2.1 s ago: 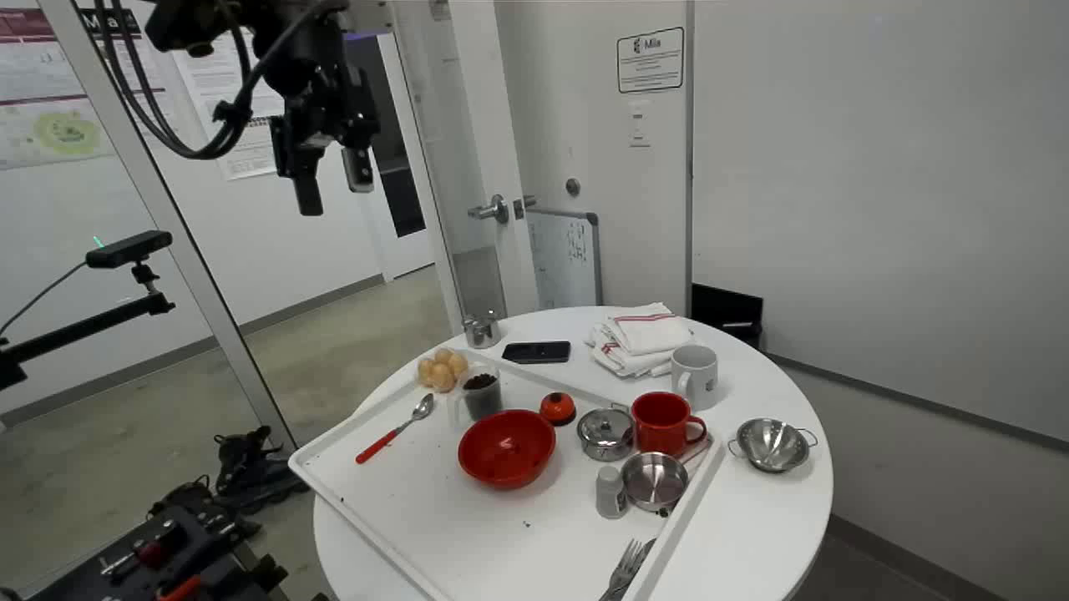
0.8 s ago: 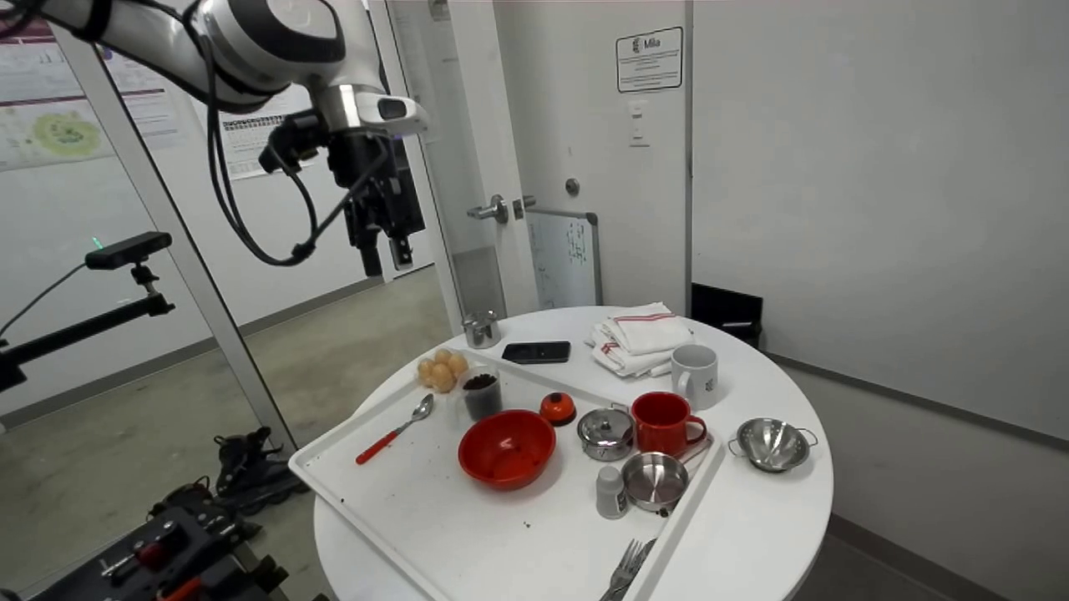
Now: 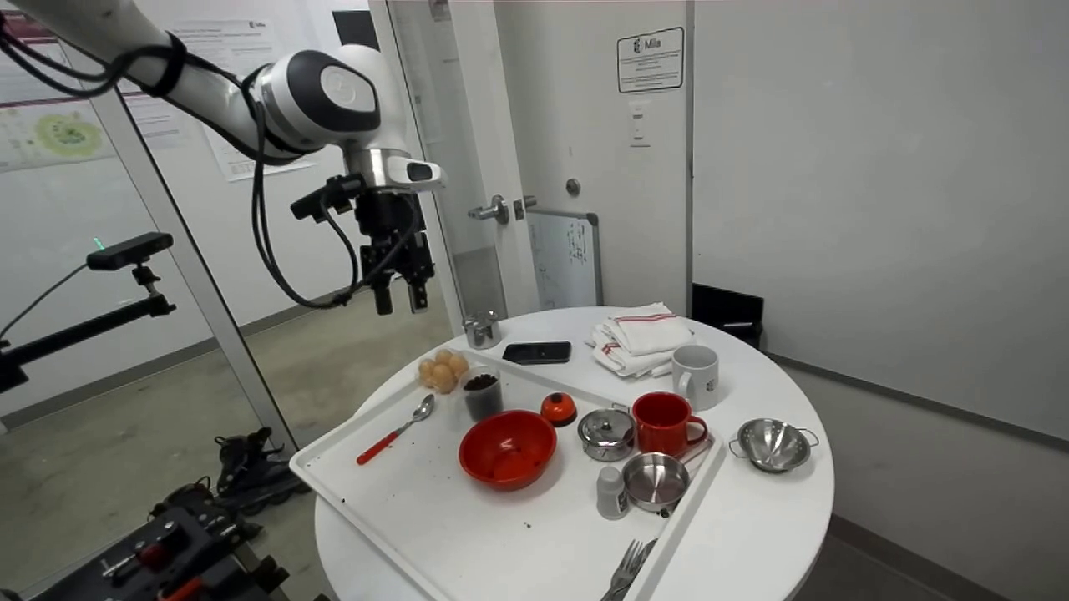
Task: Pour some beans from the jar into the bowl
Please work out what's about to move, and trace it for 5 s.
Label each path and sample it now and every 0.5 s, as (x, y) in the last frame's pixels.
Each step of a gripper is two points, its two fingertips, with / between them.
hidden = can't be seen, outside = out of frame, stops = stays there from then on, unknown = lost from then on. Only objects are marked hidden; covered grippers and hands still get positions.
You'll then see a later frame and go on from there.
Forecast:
gripper: (422, 311)/(390, 314) (443, 352)/(407, 349) (451, 367)/(418, 358) (457, 383)/(427, 372) (456, 399)/(427, 388) (464, 400)/(436, 389) (466, 396)/(441, 384) (463, 402)/(436, 390) (460, 406)/(434, 395) (466, 412)/(443, 401) (467, 415)/(459, 410)

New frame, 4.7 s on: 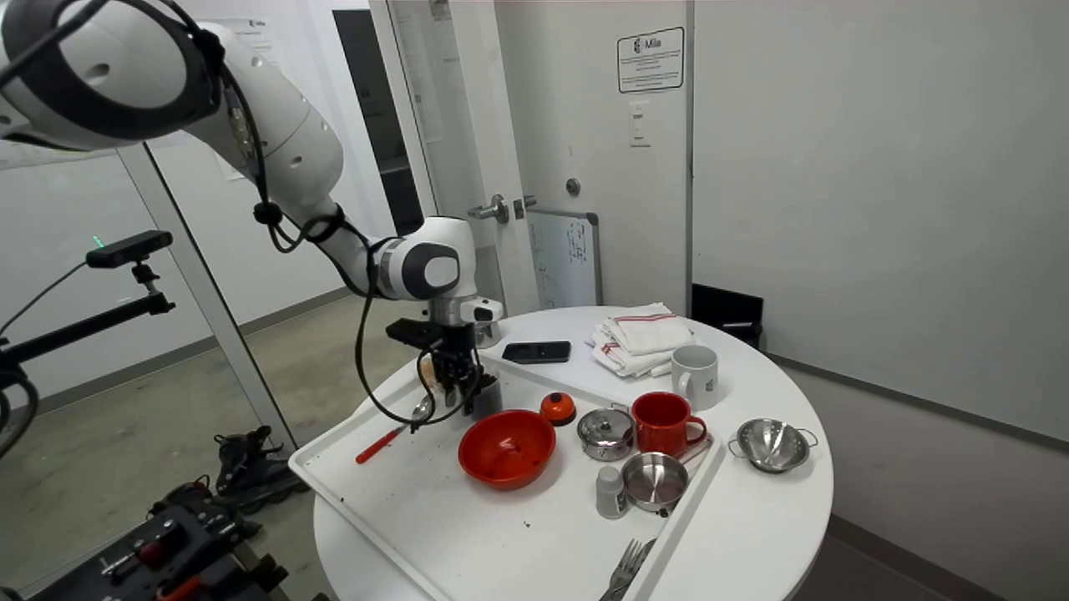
clear jar of dark beans: (483, 394) (483, 395) (471, 394) (471, 376) (477, 384) (482, 395) (478, 391) (484, 391) (489, 394) (482, 386) (476, 378)
gripper: (469, 414)/(452, 406) (466, 415)/(458, 411) (452, 413)/(444, 409) (448, 385)/(440, 382) (448, 391)/(443, 386) (445, 397)/(444, 390) (440, 391)/(442, 385) (444, 376)/(450, 372) (461, 382)/(470, 379) (444, 368)/(453, 363) (445, 357)/(453, 351)

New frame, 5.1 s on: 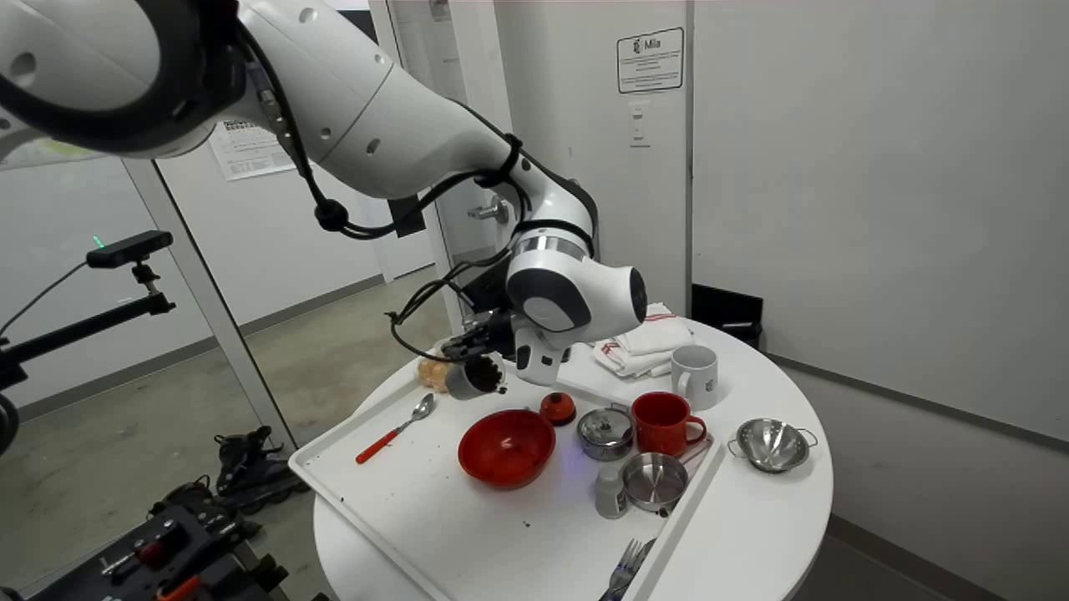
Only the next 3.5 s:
clear jar of dark beans: (474, 377) (459, 386) (448, 390) (453, 405) (462, 395) (472, 385) (487, 375) (502, 364)
gripper: (442, 357)/(450, 350) (428, 363)/(436, 356) (417, 368)/(425, 361) (420, 384)/(427, 380) (426, 383)/(432, 380) (434, 383)/(437, 382) (467, 375)/(467, 373) (482, 377)/(478, 373)

